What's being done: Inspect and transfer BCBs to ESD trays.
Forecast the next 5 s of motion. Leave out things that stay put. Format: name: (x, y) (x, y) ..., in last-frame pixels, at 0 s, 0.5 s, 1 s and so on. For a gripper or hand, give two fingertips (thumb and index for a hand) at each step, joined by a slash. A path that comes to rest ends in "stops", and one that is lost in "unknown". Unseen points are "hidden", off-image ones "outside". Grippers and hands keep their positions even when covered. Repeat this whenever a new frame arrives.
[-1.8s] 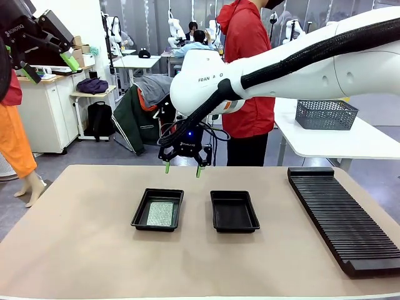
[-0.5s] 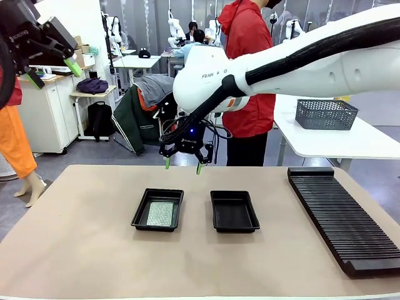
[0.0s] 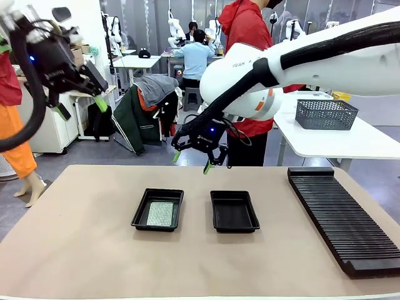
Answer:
robot's left gripper: (103, 108)/(69, 116) (126, 142)/(95, 148) (140, 163)/(110, 167) (148, 175)/(119, 177) (151, 187)/(123, 187) (155, 197)/(128, 197) (154, 201)/(129, 201) (153, 202)/(128, 200) (153, 204)/(128, 202) (153, 204)/(129, 202) (150, 208)/(132, 207)
robot's right gripper: (203, 171)/(175, 160) (205, 177)/(180, 161) (206, 183)/(184, 165) (209, 186)/(187, 168) stops

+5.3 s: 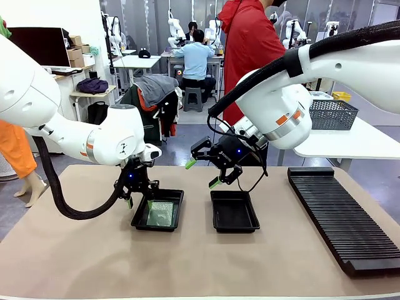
black plastic tray: (158, 209) (158, 209) (157, 209) (157, 210) (156, 210) (152, 209) (140, 207) (129, 205) (97, 206) (65, 212) (59, 214)
shiny pale green circuit board: (161, 214) (160, 214) (159, 214) (158, 214) (158, 214) (154, 214) (142, 212) (131, 210) (100, 211) (68, 217) (63, 219)
robot's left gripper: (148, 207)/(133, 207) (144, 207)/(136, 207) (141, 208)/(139, 208) (140, 209)/(140, 209) (141, 209)/(140, 209) (140, 208)/(139, 208) (133, 207)/(133, 207) (120, 203)/(120, 203) (86, 205)/(86, 205) (49, 211)/(48, 211) (43, 213)/(43, 213)

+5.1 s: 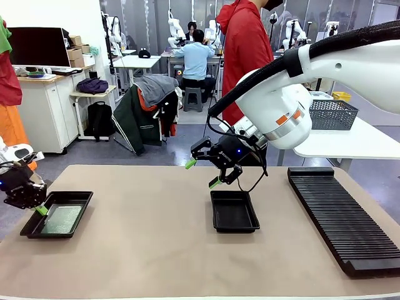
hand on the left: outside outside outside outside outside outside (244, 117)/(246, 123) (230, 129)/(230, 135) (217, 141)/(214, 147) (211, 146)/(207, 152) (203, 152)/(199, 157)
hand on the right: outside outside outside outside outside outside outside outside (343, 194)/(346, 198) (344, 197)/(347, 202) (302, 144)/(306, 148)
robot's left gripper: (44, 213)/(43, 213) (46, 213)/(45, 214) (50, 212)/(40, 215) (46, 207)/(23, 211) (33, 193)/(2, 194) (18, 173)/outside (15, 163)/outside stops

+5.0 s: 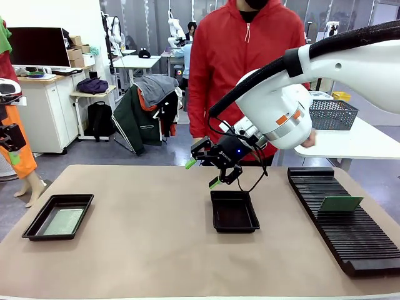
hand on the left: (203, 152)/(199, 157) (200, 159)/(196, 164) (216, 157)/(213, 162) (232, 153)/(229, 158) (247, 150)/(244, 153) (258, 148)/(254, 151) (260, 149)/(257, 152) (263, 150)/(259, 154) (262, 148)/(259, 151) stops
robot's right gripper: (208, 186)/(187, 167) (208, 186)/(187, 167) (214, 180)/(192, 163) (261, 160)/(238, 150) (327, 141)/(314, 145) (369, 129)/(381, 147) (379, 118)/outside (378, 117)/outside (379, 117)/outside (371, 125)/(393, 145) (360, 144)/(378, 167)

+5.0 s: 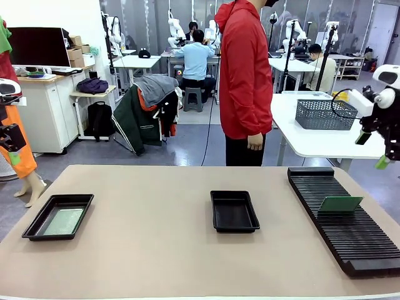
hand on the left: (262, 146)/(259, 150) (262, 147)/(259, 151) (258, 148)/(254, 152) (256, 150)/(253, 153) (255, 151)/(252, 155) (259, 149)/(255, 157) stops
robot's right gripper: (360, 144)/(378, 167) (351, 159)/(367, 182) (345, 172)/(360, 194) (344, 183)/(359, 205) (340, 190)/(354, 212) (336, 192)/(349, 214) (335, 192)/(348, 214) (335, 194)/(345, 212) (337, 197)/(345, 211) (338, 201)/(343, 209) (340, 205)/(342, 207)

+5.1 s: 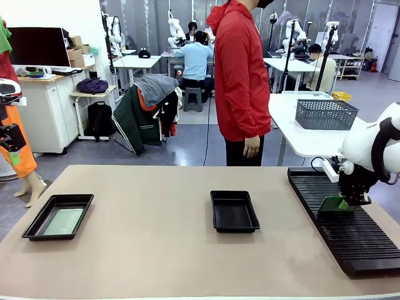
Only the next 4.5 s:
green circuit board: (340, 204) (342, 202) (347, 194) (363, 161) (378, 131) (386, 111) (386, 111) (386, 111) (380, 113) (356, 122)
robot's right gripper: (341, 206)/(341, 207) (342, 205)/(342, 205) (347, 196)/(348, 196) (363, 163)/(364, 163) (383, 126)/(384, 126) (388, 112)/(389, 112) (388, 113)/(388, 113) (388, 113)/(388, 113) (386, 113)/(387, 113) (358, 123)/(358, 124)

